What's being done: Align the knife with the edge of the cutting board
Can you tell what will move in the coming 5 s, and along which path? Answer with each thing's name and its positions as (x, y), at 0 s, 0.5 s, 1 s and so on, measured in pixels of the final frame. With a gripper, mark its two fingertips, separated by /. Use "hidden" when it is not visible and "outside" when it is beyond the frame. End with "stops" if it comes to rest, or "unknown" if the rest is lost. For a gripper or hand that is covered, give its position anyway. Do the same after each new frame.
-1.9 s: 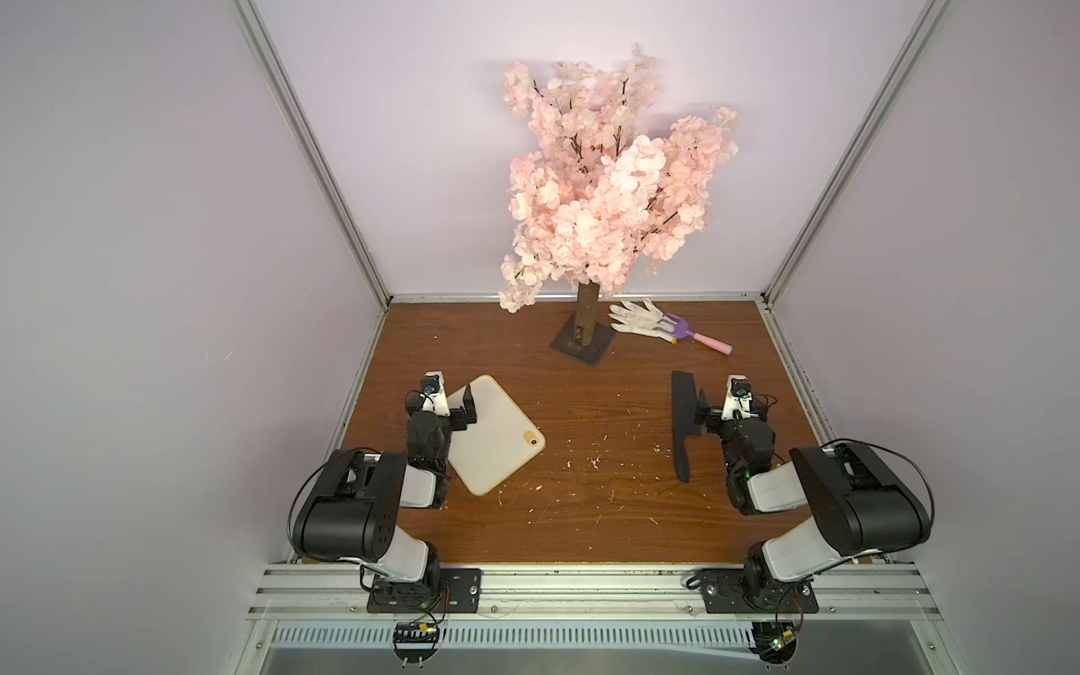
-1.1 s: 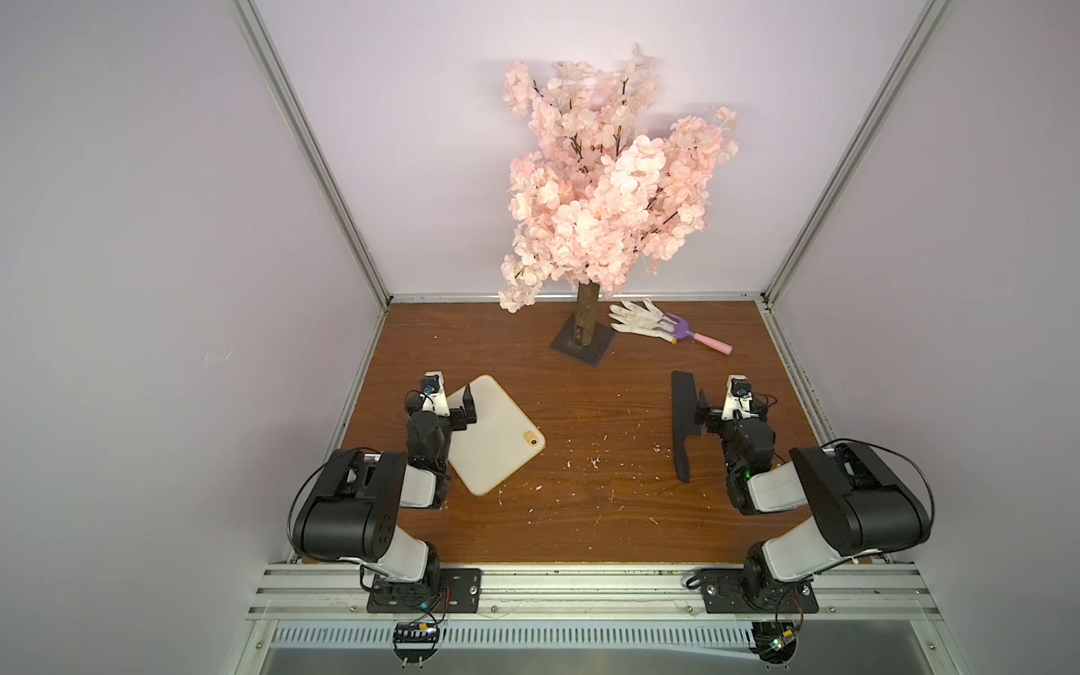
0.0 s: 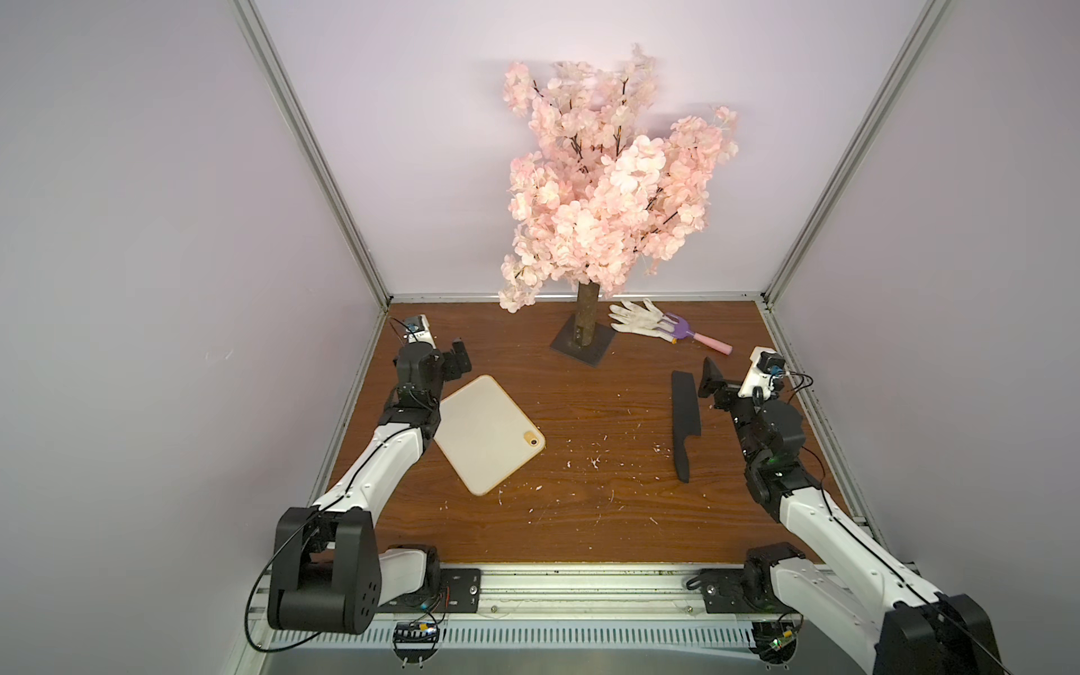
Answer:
white cutting board: (483, 434) (483, 434) (483, 434) (483, 434) (487, 437) (501, 440) (517, 444) (532, 447) (541, 447) stops
robot's left gripper: (417, 350)/(459, 340) (400, 393)/(434, 371) (411, 403)/(443, 382) (419, 399)/(450, 378) (428, 410)/(460, 391) (436, 425)/(468, 404) (446, 443)/(480, 420) (471, 459)/(506, 440) (494, 471)/(529, 455) (487, 454)/(523, 438) (480, 449)/(516, 433)
robot's right gripper: (706, 357)/(751, 362) (634, 400)/(671, 395) (605, 447)/(640, 437) (566, 465)/(601, 450) (539, 478)/(570, 467) (519, 469)/(549, 462) (532, 460)/(562, 456) (559, 450)/(589, 447) (579, 449)/(608, 447) (586, 458)/(614, 455) (588, 455)/(617, 456)

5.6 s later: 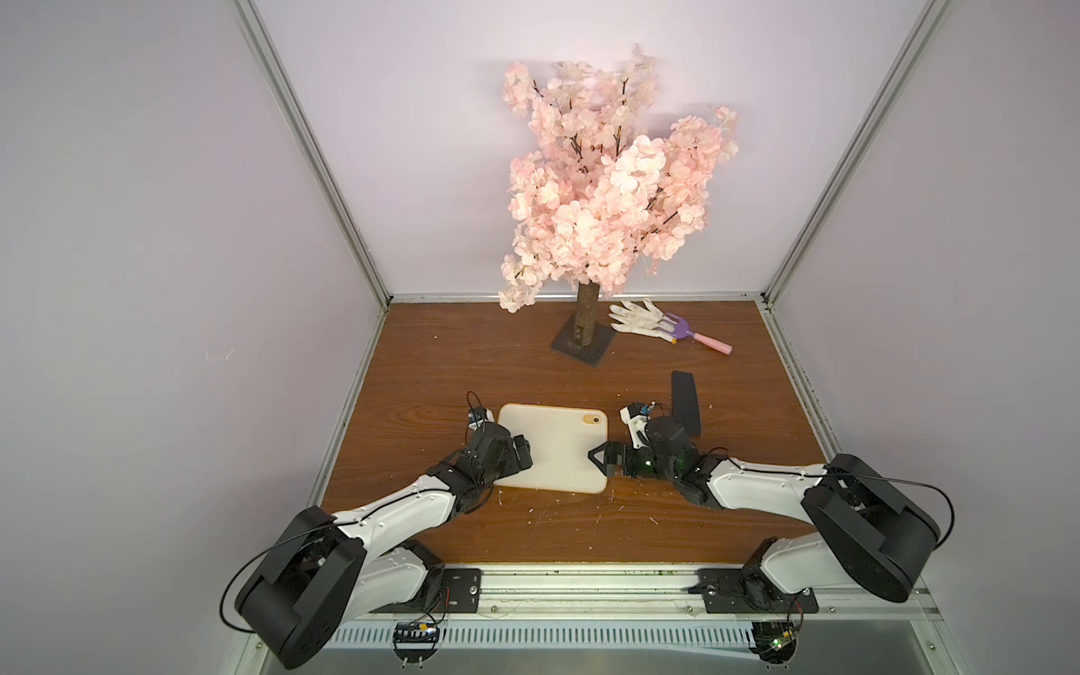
white cutting board: (552, 447) (564, 445) (577, 447) (584, 447) stops
robot's left gripper: (491, 458)/(529, 446) (505, 460)/(542, 450) (520, 462)/(558, 454) (528, 462)/(566, 454) (526, 465)/(564, 455) (521, 455)/(558, 444) (515, 448)/(554, 441) (497, 422)/(537, 413) (480, 391)/(518, 382) (456, 386)/(493, 374) (446, 390)/(479, 373)
robot's right gripper: (588, 454)/(617, 455) (590, 453)/(620, 454) (601, 455)/(633, 456) (609, 454)/(642, 455) (609, 442)/(643, 440) (637, 439)/(674, 440) (661, 443)/(701, 446) (665, 434)/(701, 436) (663, 433)/(697, 436) (663, 434)/(693, 437) (664, 431)/(686, 433)

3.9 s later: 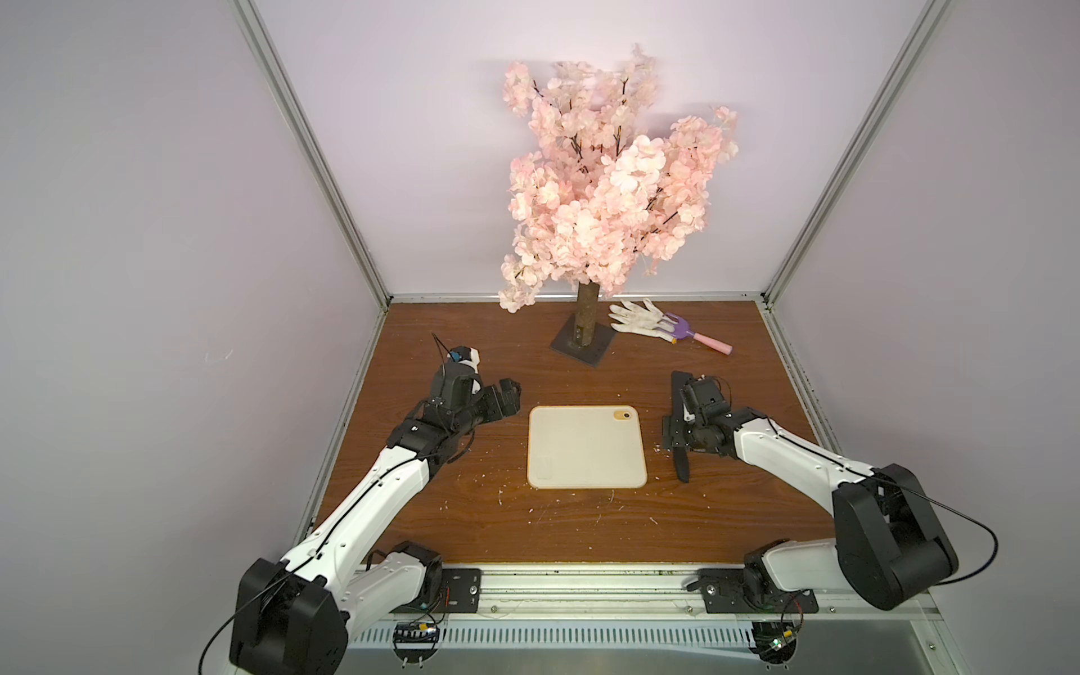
robot's left gripper: (482, 397)/(520, 387) (458, 387)/(495, 376) (446, 389)/(479, 373) (448, 390)/(480, 373) (449, 391)/(481, 374) (450, 391)/(482, 374) (450, 392)/(482, 374) (450, 392)/(482, 375) (453, 393)/(484, 376) (462, 396)/(493, 380) (476, 397)/(508, 386)

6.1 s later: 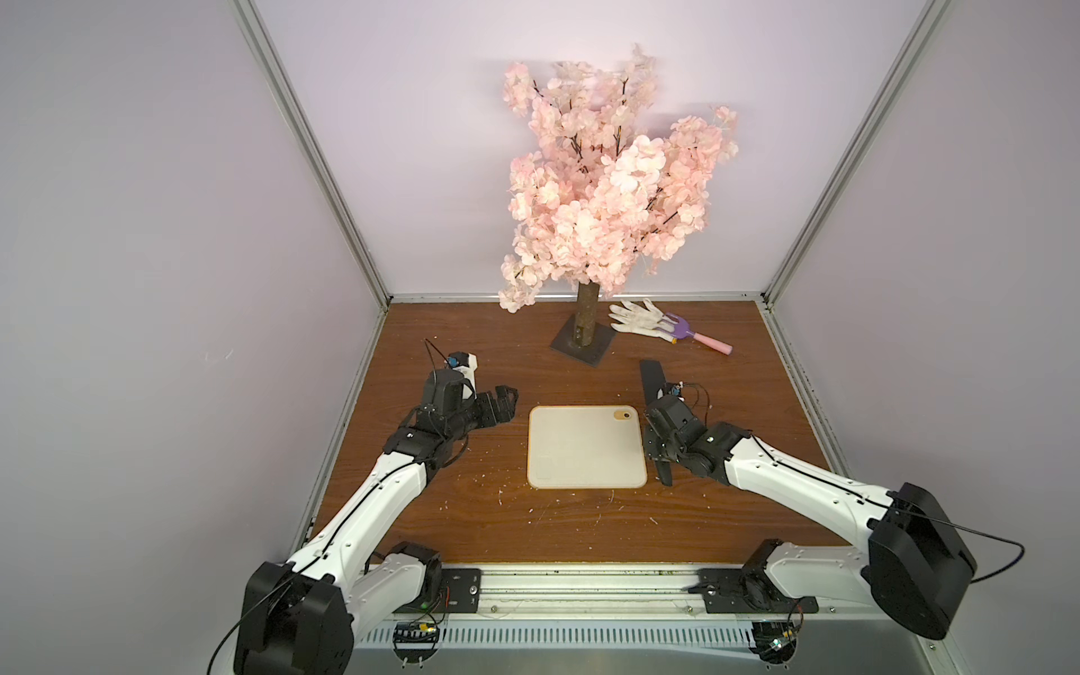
black knife: (658, 417) (645, 432) (633, 447) (628, 447) (626, 454) stops
robot's right gripper: (648, 436)/(659, 437) (633, 453)/(644, 454) (624, 466)/(635, 467) (616, 466)/(627, 468) (615, 473)/(626, 474) stops

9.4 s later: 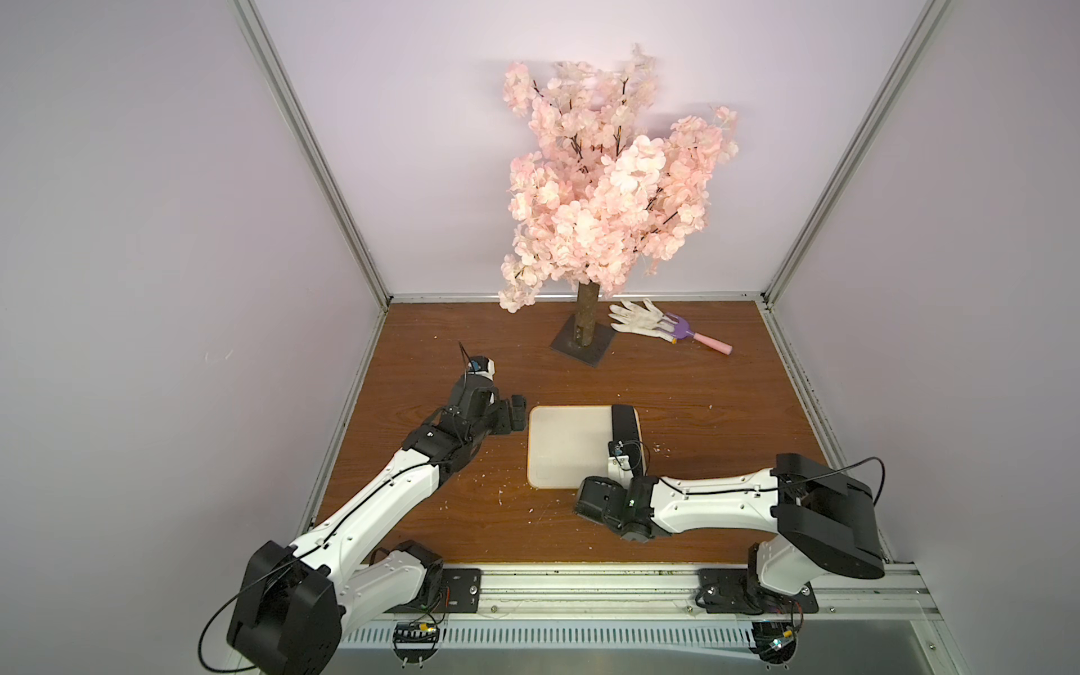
robot's left gripper: (483, 403)/(525, 402) (483, 403)/(524, 401) (483, 404)/(524, 402) (483, 404)/(524, 402) (483, 404)/(524, 402) (483, 404)/(524, 402) (482, 404)/(524, 402) (481, 403)/(522, 401) (484, 402)/(525, 401) (498, 401)/(539, 404) (507, 396)/(548, 405)
robot's right gripper: (614, 490)/(626, 489) (614, 489)/(626, 487) (615, 486)/(627, 485) (616, 485)/(627, 484) (614, 485)/(629, 484) (612, 486)/(632, 483) (599, 479)/(633, 475) (593, 475)/(637, 468) (596, 460)/(638, 454) (602, 443)/(644, 439) (627, 434)/(667, 434)

